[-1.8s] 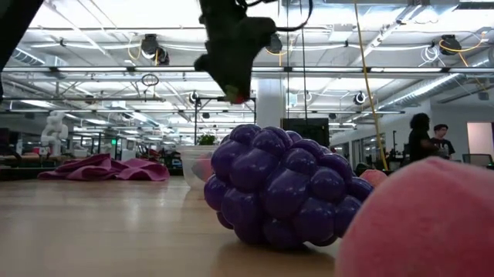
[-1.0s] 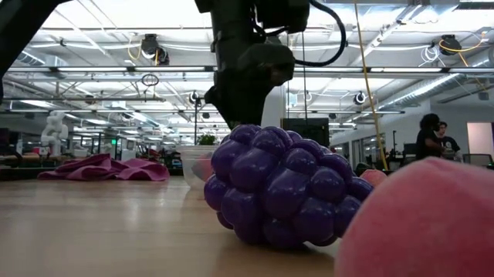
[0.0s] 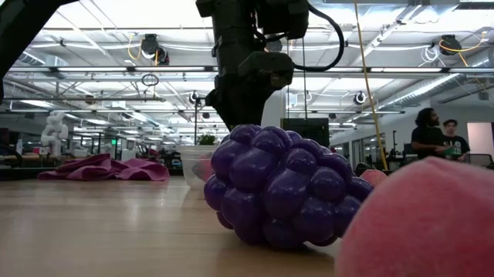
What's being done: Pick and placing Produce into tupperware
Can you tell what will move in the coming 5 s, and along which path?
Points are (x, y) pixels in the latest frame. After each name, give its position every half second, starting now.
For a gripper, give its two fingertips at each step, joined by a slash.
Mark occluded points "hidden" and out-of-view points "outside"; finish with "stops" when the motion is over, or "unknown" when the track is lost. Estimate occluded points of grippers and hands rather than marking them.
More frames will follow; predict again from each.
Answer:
robot's left gripper: (244, 146)/(253, 145) (242, 147)/(255, 145) (243, 123)/(254, 121) (183, 45)/(194, 39) (162, 26)/(171, 20) (166, 27)/(172, 22) (165, 29)/(171, 25) stops
robot's right gripper: outside outside outside outside outside outside/(363, 5) (394, 69)/(383, 74) (386, 77)/(376, 82) (370, 84)/(357, 91) (367, 66)/(353, 83) (361, 13)/(341, 40)

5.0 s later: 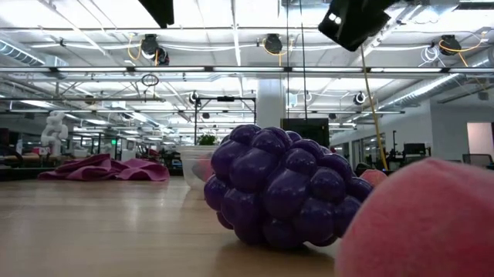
robot's right gripper: (361, 13)/(341, 40) outside/(305, 14) outside/(280, 21) outside (298, 12)/(308, 40) (351, 90)/(352, 95) (368, 140)/(365, 138) (366, 141)/(361, 139) (379, 148)/(371, 146) (380, 170)/(368, 165) (368, 176)/(357, 171)

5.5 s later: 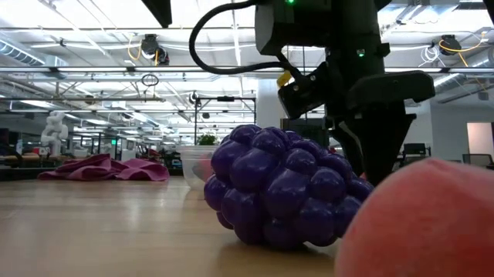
small pink toy peach: (373, 184) (368, 162) (363, 140) (357, 119) (284, 95) (247, 107) hidden hidden hidden hidden hidden
robot's left gripper: (167, 29)/(170, 27) (167, 29)/(170, 27) (167, 29)/(170, 27) (167, 30)/(170, 27) (168, 29)/(170, 28) (166, 26)/(167, 30) (156, 25)/(159, 28) stops
robot's right gripper: (378, 190)/(365, 184) (377, 189)/(368, 184) (385, 186)/(378, 182) (355, 120)/(353, 122) (270, 79)/(271, 85) (242, 111)/(244, 115) (235, 132)/(237, 135) (238, 146)/(240, 149) (242, 149)/(243, 152) (241, 148)/(242, 152) (237, 70)/(237, 75)

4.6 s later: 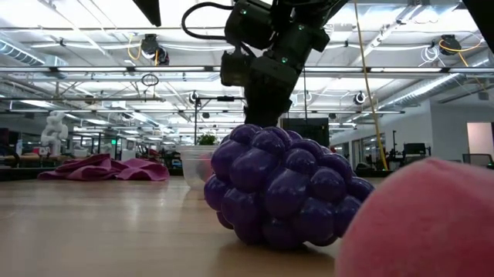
purple toy grape bunch: (286, 187) (286, 187) (286, 187) (286, 187) (286, 187) (286, 187) (286, 187) (286, 187) (288, 187) (293, 188) (303, 186)
robot's left gripper: (156, 26)/(159, 28) (157, 23)/(160, 22) (165, 28)/(160, 12) outside outside (251, 104)/(218, 71) (272, 118)/(249, 95) (279, 115)/(248, 80) (291, 155)/(264, 145) (291, 184)/(265, 190) (294, 183)/(278, 188)
robot's right gripper: (242, 145)/(242, 149) (245, 48)/(246, 52) outside outside outside outside outside outside outside stops

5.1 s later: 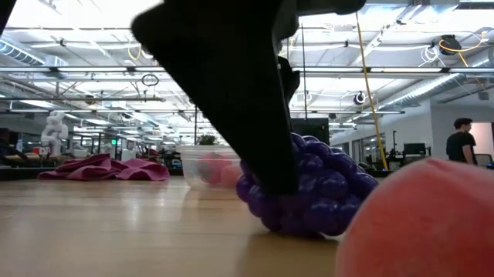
purple toy grape bunch: (306, 185) (335, 181) (342, 179) (353, 177) (355, 176) (354, 176) (350, 178) stops
robot's left gripper: (296, 182)/(286, 187) (311, 155)/(314, 146) (312, 152)/(314, 141) (332, 144)/(334, 142) (344, 139)/(364, 125) (360, 83)/(434, 15) (369, 71)/outside (453, 0)/outside outside (288, 36)/outside (272, 88)/(341, 59)

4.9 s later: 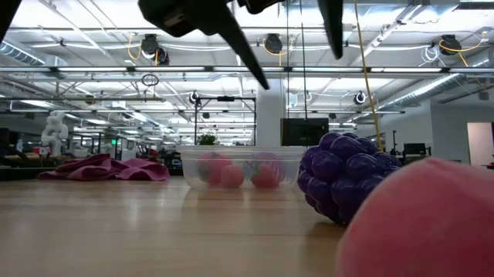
purple toy grape bunch: (350, 178) (350, 178) (350, 178) (350, 178) (350, 178) (350, 178) (350, 178) (350, 178) (350, 178) (357, 177) (376, 175)
robot's left gripper: (270, 87)/(338, 57) (298, 77)/(369, 38) (315, 66)/(399, 14) (304, 83)/(392, 35) (300, 123)/(395, 81) (291, 141)/(381, 108) (287, 141)/(376, 109) (298, 138)/(389, 102) (297, 138)/(388, 102) (291, 141)/(400, 98) (312, 155)/(439, 103)

